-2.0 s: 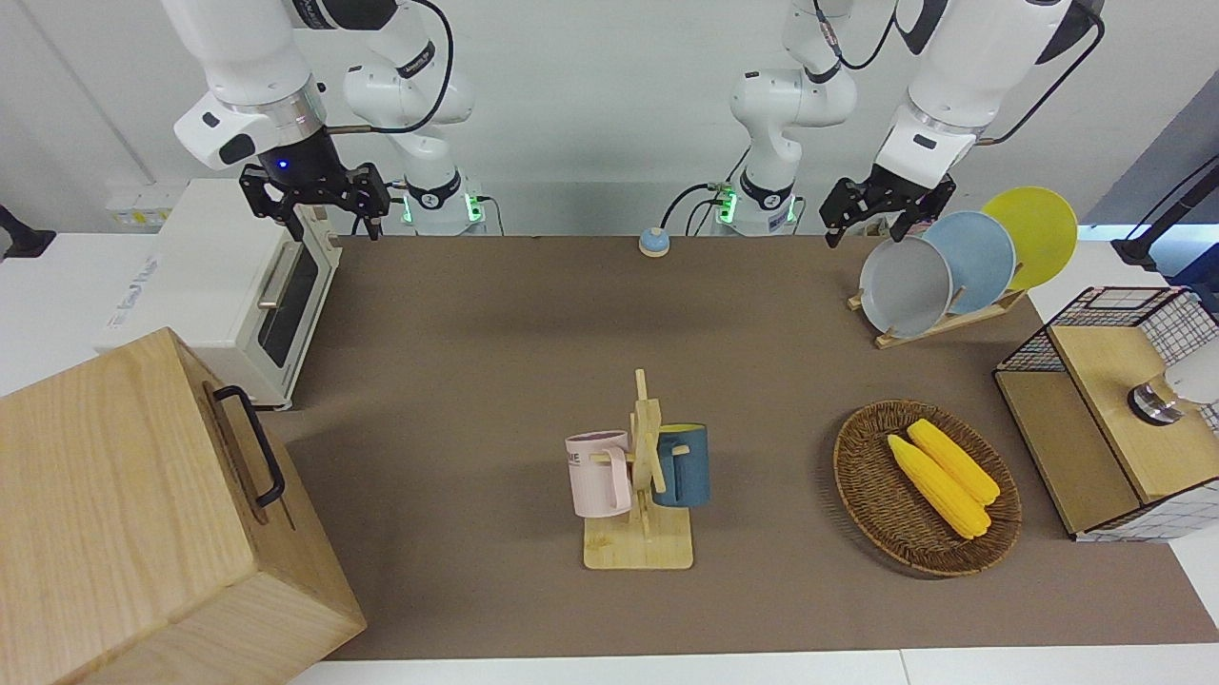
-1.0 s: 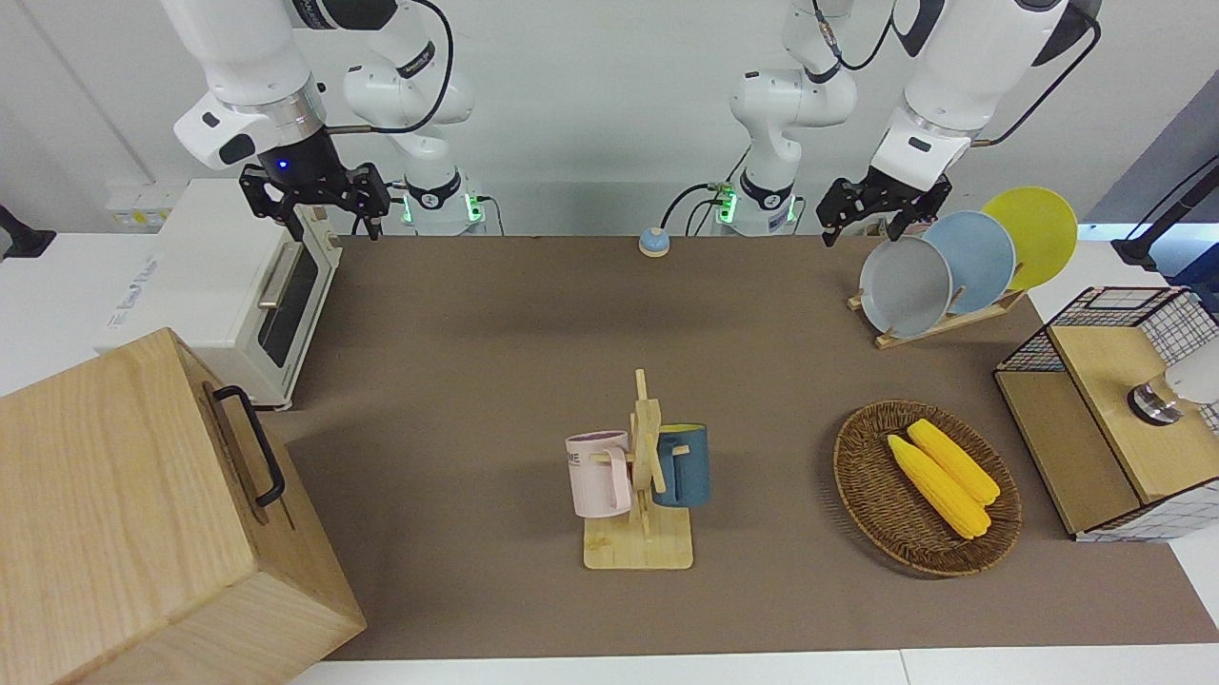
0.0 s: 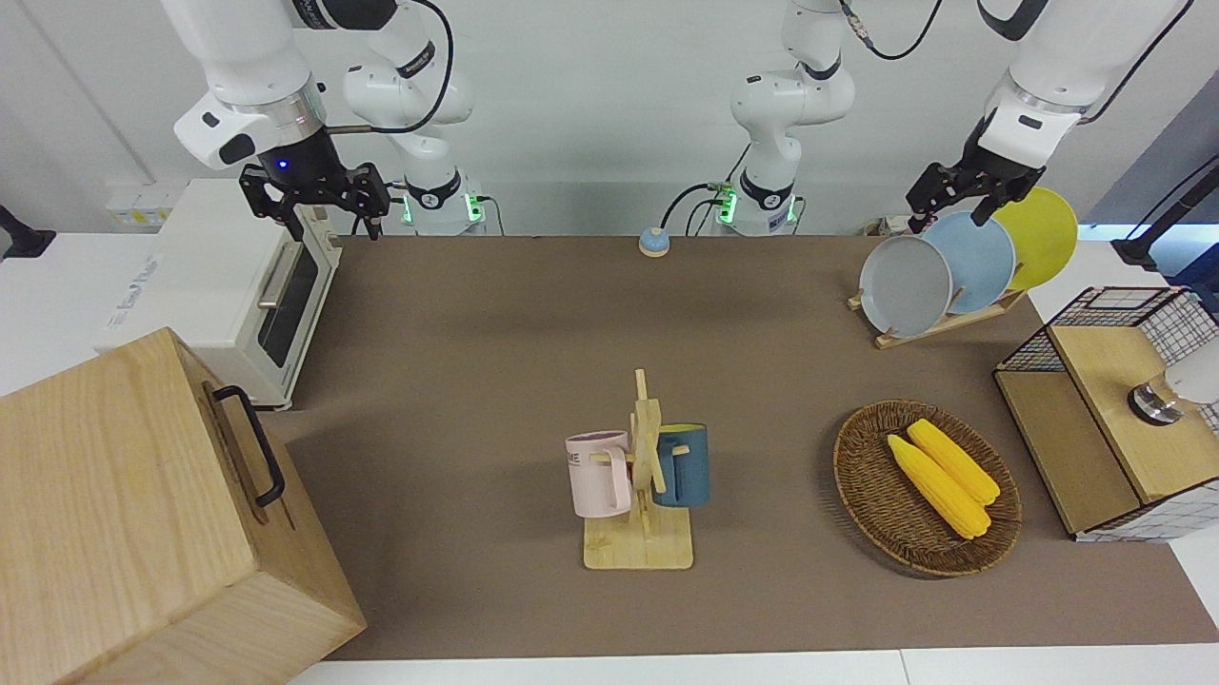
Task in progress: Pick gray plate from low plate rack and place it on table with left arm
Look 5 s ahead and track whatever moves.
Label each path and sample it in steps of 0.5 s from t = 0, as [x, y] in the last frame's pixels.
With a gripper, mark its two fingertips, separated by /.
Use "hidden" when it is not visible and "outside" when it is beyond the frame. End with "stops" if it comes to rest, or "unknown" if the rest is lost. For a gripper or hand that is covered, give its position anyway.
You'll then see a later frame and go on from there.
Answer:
robot's left gripper: [916, 229]/[973, 222] [921, 218]/[978, 210] [914, 234]/[969, 223] [910, 244]/[964, 233] [914, 257]/[965, 244] [902, 269]/[952, 257] [901, 270]/[950, 259] [915, 270]/[932, 266] [922, 269]/[927, 268] [925, 267]/[929, 266] [947, 248]/[951, 247]

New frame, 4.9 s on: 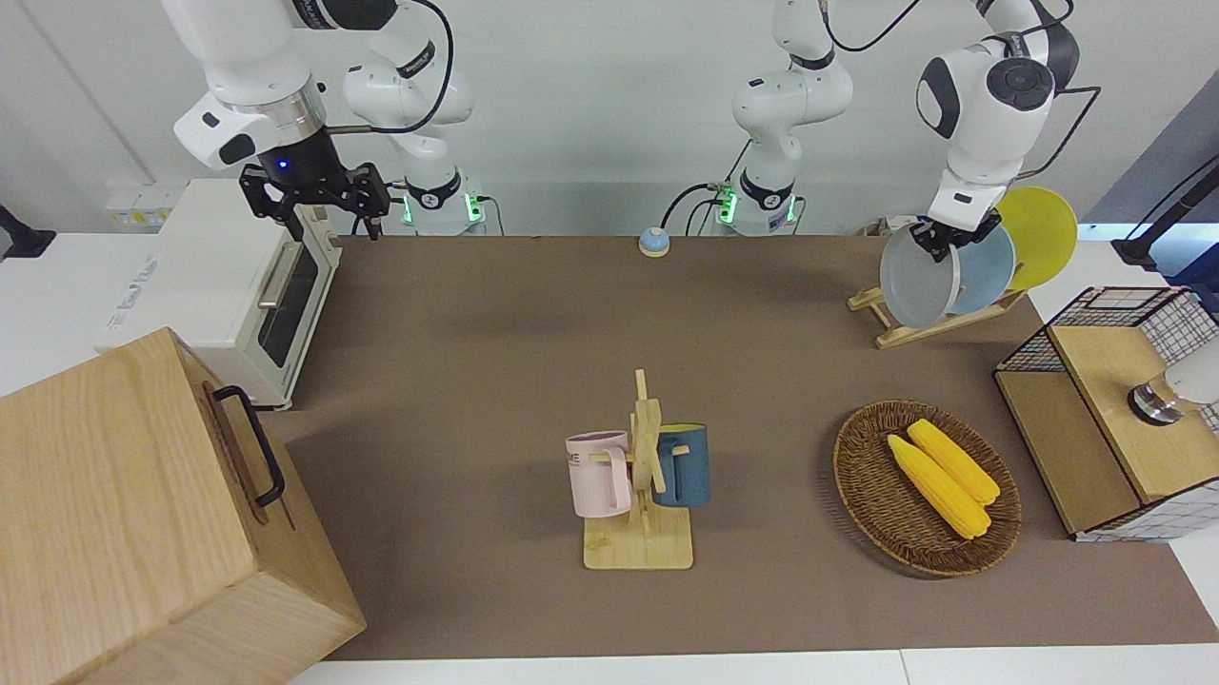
gray plate: [920, 274] [928, 258] [874, 254] [824, 256] [790, 265] [782, 275] [773, 287] [766, 296] [762, 300] [760, 311] [760, 312]
robot's left gripper: [939, 256]/[943, 255] [949, 237]/[953, 236] [903, 236]/[906, 236] [847, 240]/[850, 240] [815, 259]/[818, 260] [807, 270]/[810, 271] [799, 284]/[802, 285] [788, 295]/[791, 296] [789, 298]/[792, 300] [790, 291]/[816, 308] [821, 294]/[853, 312]

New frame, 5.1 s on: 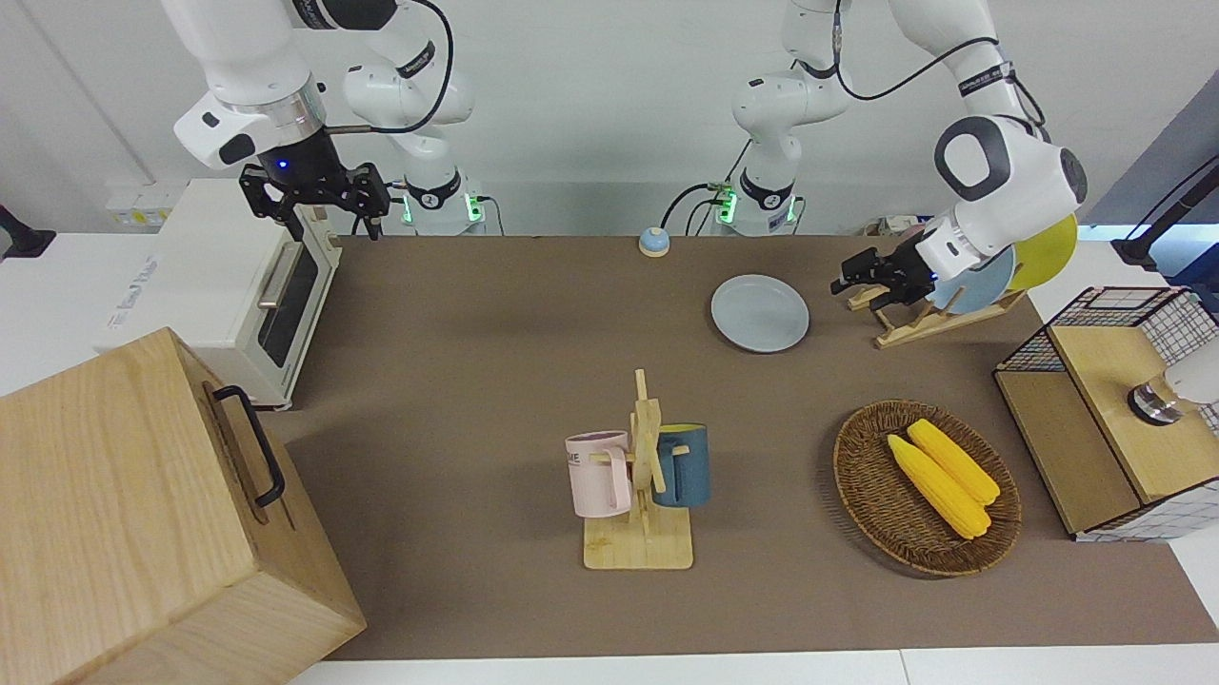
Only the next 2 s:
robot's left gripper: [832, 291]/[867, 306] [885, 267]/[937, 269] [913, 235]/[971, 232] [888, 237]/[948, 234] [894, 235]/[953, 234]

